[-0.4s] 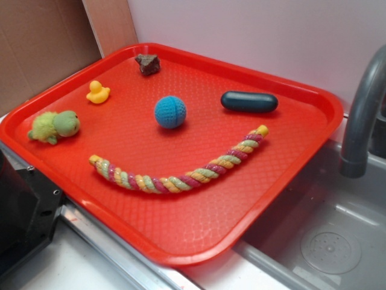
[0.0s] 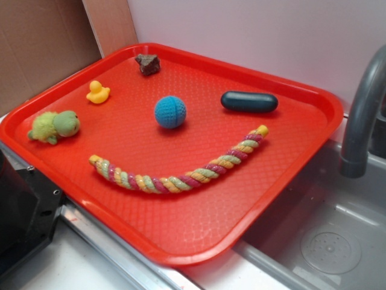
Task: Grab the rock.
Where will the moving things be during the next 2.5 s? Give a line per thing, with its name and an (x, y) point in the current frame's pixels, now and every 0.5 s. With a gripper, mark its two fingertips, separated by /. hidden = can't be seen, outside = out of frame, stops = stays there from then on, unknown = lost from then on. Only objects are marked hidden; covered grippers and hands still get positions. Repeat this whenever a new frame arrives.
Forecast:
dark brown rock: (148, 64) (148, 64) (148, 64) (148, 64) (132, 63) (135, 65)
black robot gripper: outside outside outside (125, 37)/(159, 56) (126, 52)/(157, 70) (130, 53)/(152, 68)

